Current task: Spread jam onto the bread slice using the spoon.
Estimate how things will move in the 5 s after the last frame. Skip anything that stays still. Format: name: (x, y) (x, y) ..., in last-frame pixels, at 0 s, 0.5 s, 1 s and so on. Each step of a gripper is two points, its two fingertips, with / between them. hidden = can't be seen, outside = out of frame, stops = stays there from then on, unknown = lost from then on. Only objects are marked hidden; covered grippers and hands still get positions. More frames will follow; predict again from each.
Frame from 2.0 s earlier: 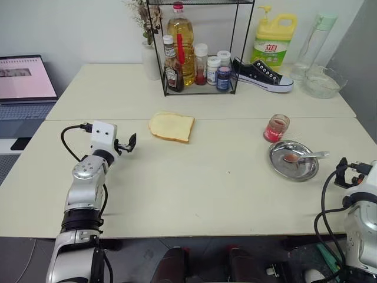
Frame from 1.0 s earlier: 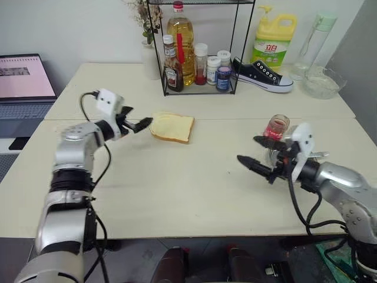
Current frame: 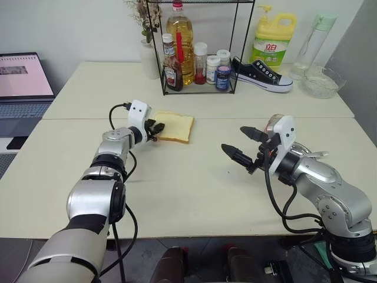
white bread slice: (171, 127) (172, 126) (167, 127) (169, 126) (170, 126) (177, 124) (203, 131) (206, 176) (205, 174) stops
left gripper: (164, 124)/(156, 121) (167, 116)/(166, 114) (157, 107)/(148, 104) (161, 114)/(152, 111) (165, 121)/(155, 119) (173, 121)/(172, 119) (202, 122)/(201, 119) (209, 166)/(206, 156) (211, 163)/(208, 149) (213, 160)/(211, 142) (212, 159)/(211, 154)
right gripper: (221, 145)/(240, 128) (226, 141)/(246, 125) (228, 143)/(248, 129) (231, 142)/(251, 127) (233, 140)/(255, 126) (236, 143)/(257, 128) (241, 169)/(258, 148) (239, 194)/(254, 172) (238, 192)/(254, 171) (238, 190)/(253, 169) (239, 189)/(256, 169)

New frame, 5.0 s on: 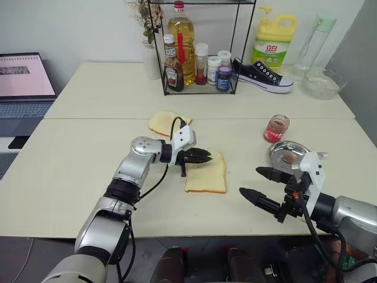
metal spoon: (303, 156) (303, 156) (303, 156) (303, 156) (303, 156) (302, 155) (302, 156) (303, 111) (293, 106) (285, 110) (283, 115)
left gripper: (212, 159)/(211, 154) (210, 165)/(209, 163) (229, 154)/(227, 130) (238, 170)/(234, 141) (243, 167)/(236, 139) (242, 165)/(235, 136) (242, 162)/(235, 133) (233, 140)/(222, 116) (237, 133)/(223, 109) stops
right gripper: (239, 189)/(256, 169) (256, 179)/(275, 164) (315, 161)/(340, 165) (322, 149)/(323, 145) (320, 157)/(316, 140) (313, 153)/(315, 146) (318, 149)/(319, 143) (319, 97)/(320, 90) (305, 92)/(305, 85) (293, 96)/(294, 90) (288, 101)/(289, 95)

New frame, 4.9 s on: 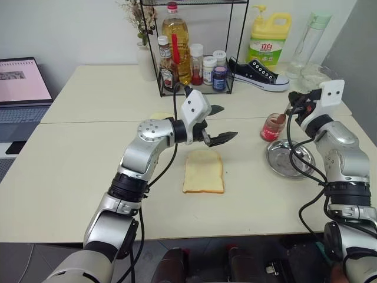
metal spoon: (284, 113) (278, 121) (278, 121) (283, 118) (287, 116) (290, 104) (292, 91) (254, 112) (209, 150) (200, 161) (205, 151)
left gripper: (239, 133)/(224, 108) (239, 133)/(224, 108) (238, 133)/(224, 108) (238, 133)/(224, 108) (237, 133)/(224, 108) (230, 136)/(218, 111) (221, 140)/(210, 115) (201, 167)/(189, 142) (185, 197)/(171, 172) (181, 203)/(166, 179) (181, 197)/(166, 174)
right gripper: (290, 99)/(291, 93) (280, 107)/(280, 101) (282, 109)/(283, 103) (292, 109)/(293, 103) (302, 108)/(303, 102) (307, 96)/(309, 89) (313, 83)/(315, 75) (267, 98)/(268, 92) (210, 131)/(210, 128) (197, 145)/(197, 141) (205, 134)/(205, 130)

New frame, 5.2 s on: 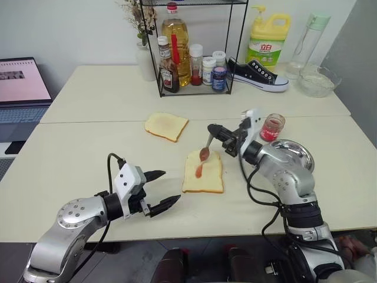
metal spoon: (207, 147) (204, 160) (204, 166) (204, 160) (204, 157) (206, 158) (217, 158) (245, 131) (283, 122) (314, 152) (311, 157)
left gripper: (181, 195)/(166, 172) (182, 192)/(167, 169) (183, 192)/(168, 170) (183, 192)/(169, 169) (184, 191)/(169, 168) (184, 191)/(169, 168) (187, 186)/(173, 163) (201, 166)/(190, 140) (224, 155)/(216, 127) (238, 163)/(235, 133) (238, 164)/(235, 135)
right gripper: (208, 129)/(209, 126) (209, 141)/(209, 139) (207, 149)/(207, 146) (209, 143)/(209, 140) (209, 141)/(209, 138) (212, 142)/(212, 139) (227, 143)/(227, 140) (259, 117)/(259, 113) (301, 109)/(302, 105) (333, 143)/(333, 139) (332, 152)/(332, 144)

